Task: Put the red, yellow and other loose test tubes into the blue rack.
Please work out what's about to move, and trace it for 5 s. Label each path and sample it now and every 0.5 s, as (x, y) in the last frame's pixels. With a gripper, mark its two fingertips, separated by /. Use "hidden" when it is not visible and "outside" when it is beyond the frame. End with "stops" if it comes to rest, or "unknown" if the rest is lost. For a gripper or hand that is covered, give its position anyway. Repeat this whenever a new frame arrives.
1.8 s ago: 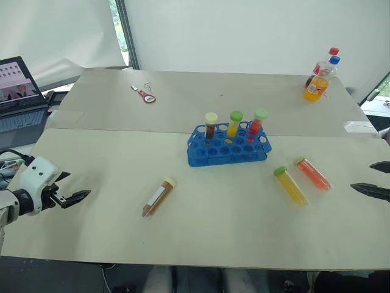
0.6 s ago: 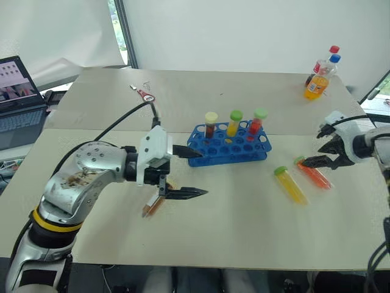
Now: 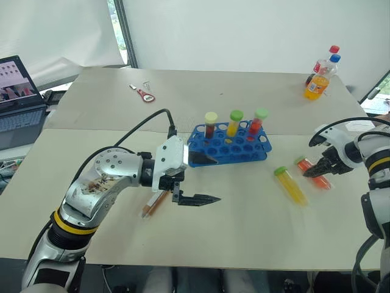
red test tube with green cap: (314, 174) (314, 174) (295, 156) (276, 138) (264, 127) (265, 129) (265, 130) (264, 138) (264, 143) stops
left gripper: (218, 162)/(221, 199) (218, 163)/(220, 200) (212, 156)/(218, 190) (207, 149)/(215, 181) (204, 145)/(214, 175) (205, 144)/(216, 174) (206, 143)/(217, 172) (206, 141)/(218, 168) (207, 145)/(218, 174) (208, 159)/(213, 192) (208, 173)/(208, 209)
right gripper: (302, 175)/(311, 168) (305, 173)/(309, 168) (287, 155)/(294, 150) (269, 136)/(279, 132) (258, 126)/(271, 122) (259, 127)/(272, 124) (258, 129)/(271, 126) (257, 135)/(278, 132) (264, 149)/(287, 144) (273, 169)/(289, 162) (282, 189)/(291, 181)

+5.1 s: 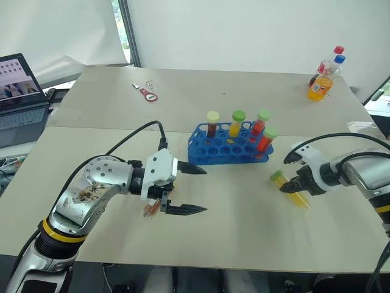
yellow test tube with green cap: (291, 190) (268, 166) (244, 143) (236, 133) (235, 133) (237, 138) (236, 143) (239, 145) (243, 145) stops
brown test tube with cream cap: (158, 198) (158, 198) (158, 198) (158, 198) (158, 198) (158, 198) (156, 199) (159, 197) (161, 197) (156, 191) (175, 171)
left gripper: (207, 173)/(207, 209) (198, 162)/(201, 197) (189, 152)/(195, 184) (186, 147)/(193, 179) (186, 148)/(194, 180) (186, 146)/(196, 176) (166, 159)/(178, 184) (160, 181)/(170, 194) (170, 187)/(175, 192) (168, 181)/(174, 187) (183, 160)/(190, 166)
right gripper: (279, 190)/(286, 183) (258, 164)/(268, 159) (236, 138)/(249, 135) (228, 126)/(242, 124) (228, 126)/(242, 124) (230, 132)/(245, 130) (231, 151)/(251, 142) (225, 182)/(240, 160) (229, 197)/(238, 170) (235, 201)/(243, 172) (239, 194)/(248, 165)

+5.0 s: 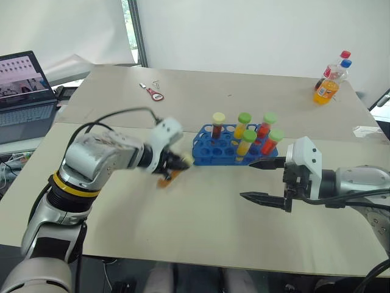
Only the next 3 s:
brown test tube with cream cap: (175, 171) (211, 116) (221, 130) (223, 133) (222, 136) (220, 140) (216, 144)
left gripper: (183, 160)/(190, 166) (216, 101)/(225, 106) (226, 117)/(235, 122) (227, 120)/(236, 125) (224, 123)/(234, 128) (219, 125)/(232, 131) (202, 133)/(215, 153)
right gripper: (239, 194)/(248, 165) (238, 178)/(255, 155) (233, 184)/(252, 163) (235, 183)/(256, 162) (238, 176)/(260, 158) (240, 170)/(264, 153) (243, 167)/(267, 148)

